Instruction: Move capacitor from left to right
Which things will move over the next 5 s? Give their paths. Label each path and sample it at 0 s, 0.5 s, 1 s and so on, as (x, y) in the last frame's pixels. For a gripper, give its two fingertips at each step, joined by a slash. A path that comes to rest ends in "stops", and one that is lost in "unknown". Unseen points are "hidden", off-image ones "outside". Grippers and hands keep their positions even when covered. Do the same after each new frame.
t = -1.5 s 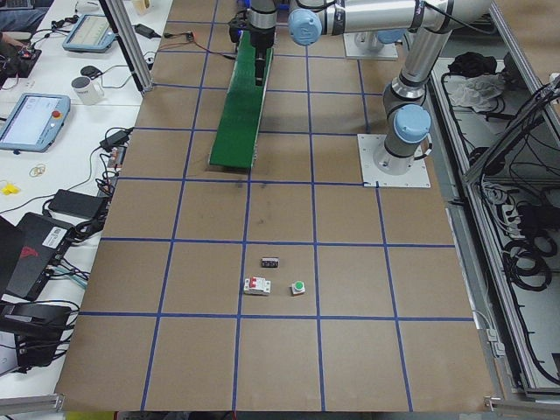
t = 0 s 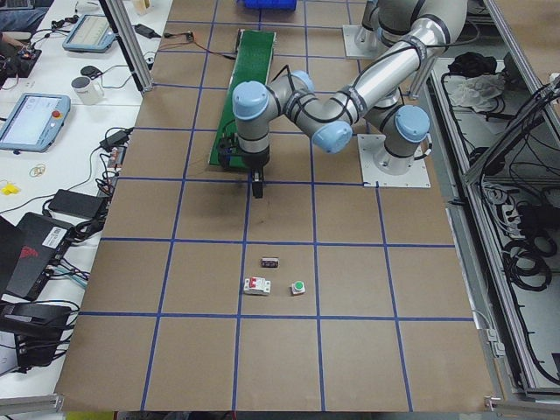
dark cylindrical capacitor: (270, 262) (270, 262) (270, 262) (270, 262) (270, 262) (270, 262) (264, 249) (257, 234) (251, 219) (238, 180) (227, 147)
robot's left gripper: (259, 197)/(258, 174) (266, 237)/(263, 212) (270, 255)/(267, 230) (273, 260)/(270, 235) (278, 264)/(275, 241) (277, 268)/(275, 248) (274, 270)/(272, 253) (273, 265)/(272, 257) (255, 231)/(256, 222) (232, 156)/(236, 150) (228, 154)/(232, 148)

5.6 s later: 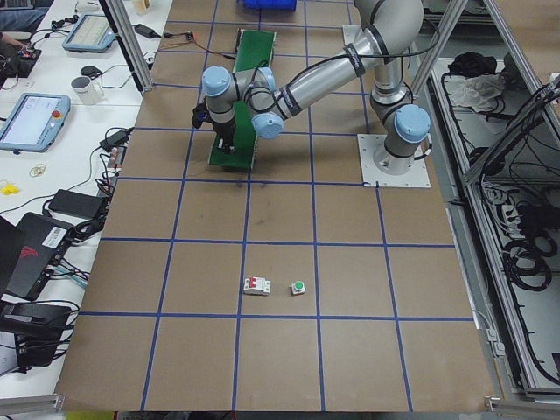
dark cylindrical capacitor: (227, 149) (229, 141) (231, 134) (232, 126) (234, 119) (236, 111) (238, 103) (240, 96) (242, 88) (244, 81) (245, 75)
robot's left gripper: (229, 153)/(231, 146) (230, 153)/(233, 142) (231, 124)/(236, 107) (243, 98)/(250, 83) (253, 100)/(259, 85) (257, 100)/(261, 84) stops
robot's right gripper: outside outside (269, 11)/outside (258, 27)/(258, 15) (255, 29)/(255, 19) (254, 34)/(255, 25) (254, 38)/(255, 29) stops

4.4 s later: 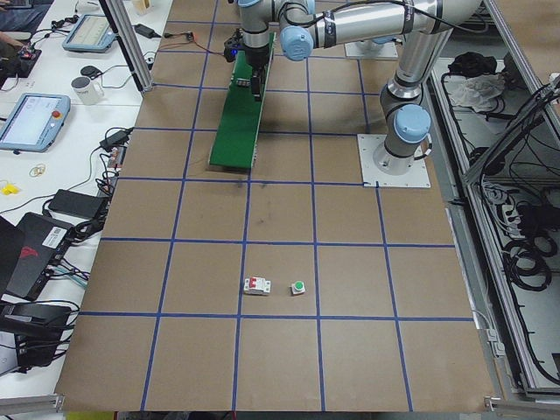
dark cylindrical capacitor: (243, 82) (245, 76) (246, 69) hidden hidden hidden hidden hidden hidden hidden hidden
robot's right gripper: (253, 38)/(253, 29) (251, 38)/(253, 29) (251, 39)/(253, 30) (250, 41)/(252, 32) (246, 43)/(251, 34) (246, 47)/(251, 39) (249, 49)/(253, 41) (253, 42)/(254, 37) (251, 13)/(252, 8) outside outside

